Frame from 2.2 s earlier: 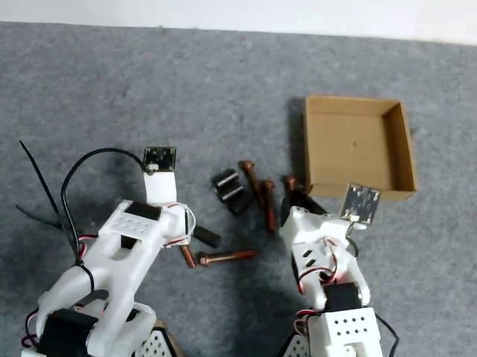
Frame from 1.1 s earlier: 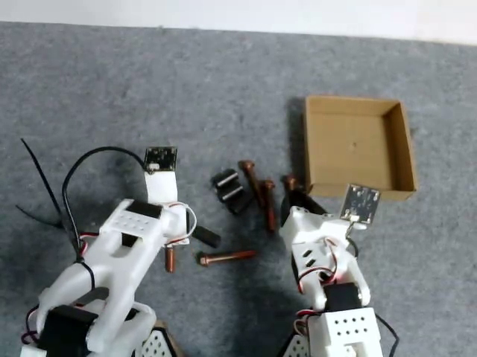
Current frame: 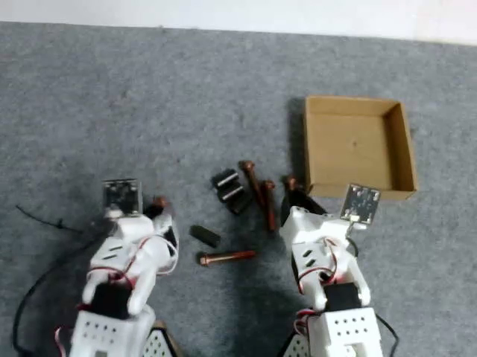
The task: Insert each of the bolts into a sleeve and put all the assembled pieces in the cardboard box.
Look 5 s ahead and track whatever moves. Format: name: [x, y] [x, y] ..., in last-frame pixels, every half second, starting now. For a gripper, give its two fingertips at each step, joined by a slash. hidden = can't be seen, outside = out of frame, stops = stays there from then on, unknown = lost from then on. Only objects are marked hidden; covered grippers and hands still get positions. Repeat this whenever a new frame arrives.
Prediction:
copper bolt: [162, 222] [157, 216] [153, 210] [150, 203] [149, 192] [182, 168] [216, 176] [218, 177] [212, 178] [216, 179] [218, 185]
black sleeve: [296, 200] [274, 192] [253, 184] [237, 185] [230, 199] [231, 200] [233, 201] [234, 201] [234, 201] [234, 202] [229, 206]
left gripper: [155, 206]/[167, 207] [149, 201]/[161, 201] [142, 195]/[155, 196] [138, 187]/[151, 188] [136, 176]/[149, 176] [167, 154]/[183, 151] [203, 160]/[219, 160] [204, 160]/[221, 160] [197, 162]/[214, 161] [201, 162]/[218, 161] [203, 168]/[219, 168]
right gripper: [288, 196]/[299, 193] [266, 190]/[279, 186] [244, 184]/[259, 179] [228, 186]/[244, 180] [221, 199]/[238, 193] [222, 200]/[239, 194] [224, 201]/[241, 194] [225, 202]/[241, 193] [225, 203]/[241, 195] [225, 203]/[241, 195] [221, 208]/[237, 199]

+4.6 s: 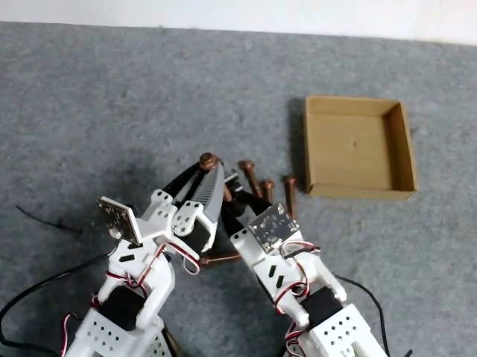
copper bolt: [218, 179] [218, 186] [221, 196] [224, 204] [226, 209] [226, 212] [232, 210] [243, 207] [268, 196] [301, 182] [320, 173]
black sleeve: [234, 202] [228, 207] [227, 208] [227, 209] [226, 210] [226, 211] [232, 209] [241, 205] [267, 194] [301, 180] [320, 170]
left gripper: [203, 162]/[220, 161] [203, 170]/[219, 170] [207, 181]/[222, 179] [210, 188]/[225, 187] [212, 194]/[227, 195] [212, 197]/[228, 198] [196, 194]/[222, 191] [168, 188]/[212, 178] [151, 179]/[200, 164] [143, 171]/[191, 153] [144, 175]/[196, 159]
right gripper: [225, 203]/[241, 195] [220, 209]/[236, 200] [219, 210]/[235, 201] [219, 211]/[235, 204] [218, 213]/[235, 205] [218, 214]/[234, 206] [223, 211]/[241, 203] [231, 206]/[250, 198] [256, 192]/[276, 186] [289, 175]/[309, 173] [309, 165]/[329, 164]

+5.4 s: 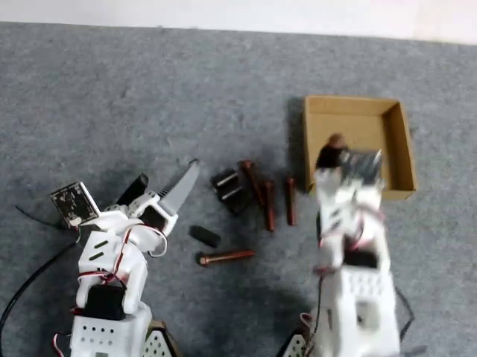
copper bolt: [335, 156] hidden hidden hidden [346, 160] stops
black sleeve: [335, 153] hidden hidden hidden [348, 155] stops
left gripper: [144, 176]/[196, 161] [144, 176]/[196, 161] [144, 176]/[196, 161] [143, 176]/[195, 161] [127, 177]/[176, 155] [107, 178]/[151, 148] stops
right gripper: [326, 150]/[345, 150] [329, 153]/[349, 152] [333, 156]/[353, 155] [304, 165]/[325, 163] [235, 196]/[256, 190] [200, 229]/[221, 216] [199, 239]/[215, 224] [199, 244]/[211, 229] [200, 243]/[209, 231] [211, 227]/[221, 216] [252, 208]/[265, 200]

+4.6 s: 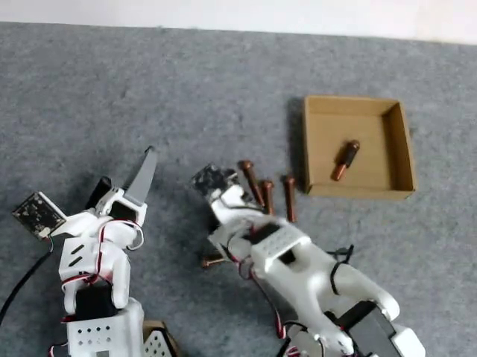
black sleeve: hidden hidden hidden hidden [291, 209] [296, 205] [304, 197] [315, 178] [346, 166] [375, 162] [385, 158]
left gripper: [107, 178]/[151, 148] [107, 178]/[151, 148] [107, 178]/[151, 148] [111, 178]/[156, 148] [124, 177]/[174, 154] [149, 185]/[206, 178] [157, 192]/[217, 192] [97, 174]/[135, 139] [94, 173]/[129, 137] [85, 172]/[121, 136] [88, 172]/[126, 142]
right gripper: [213, 222]/[224, 210] [262, 205]/[275, 198] [267, 213]/[280, 207] [272, 217]/[286, 211] [281, 210]/[295, 206] [289, 203]/[304, 199] [295, 196]/[312, 192] [306, 178]/[323, 176] [336, 164]/[354, 164] [364, 158]/[379, 160] [373, 153]/[387, 156]

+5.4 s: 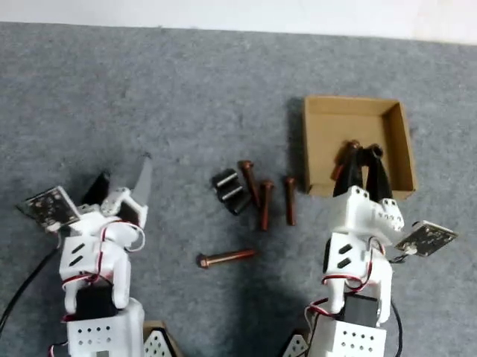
black sleeve: [370, 155] [352, 161] [344, 163] [338, 164] [327, 165] [310, 178] [297, 190] [297, 190] [297, 190] [297, 190] hidden
left gripper: [106, 173]/[147, 155] [89, 164]/[128, 142] [90, 170]/[130, 149] [96, 180]/[137, 161] [104, 196]/[147, 182] [108, 204]/[152, 193] stops
right gripper: [357, 151]/[373, 152] [343, 157]/[356, 159] [336, 159]/[349, 161] [330, 159]/[344, 161] [318, 162]/[334, 163] [312, 174]/[329, 176] [304, 187]/[322, 187] [287, 199]/[305, 196] [271, 216]/[293, 212] [282, 211]/[303, 207] [289, 199]/[311, 196]

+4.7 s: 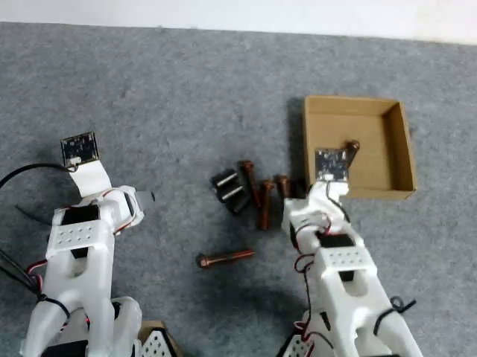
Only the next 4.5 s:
left gripper: [110, 206]/[153, 196] [110, 206]/[153, 196] [110, 206]/[153, 196] [110, 206]/[153, 196] [110, 206]/[153, 196] [110, 206]/[153, 196] [110, 206]/[153, 196] [129, 216]/[172, 205] [161, 232]/[204, 221] [193, 249]/[236, 237]
right gripper: [290, 206]/[311, 203] [289, 195]/[311, 192] [290, 194]/[312, 191] [292, 191]/[312, 189] [294, 188]/[312, 186] [296, 184]/[312, 183] [297, 189]/[312, 187] stops

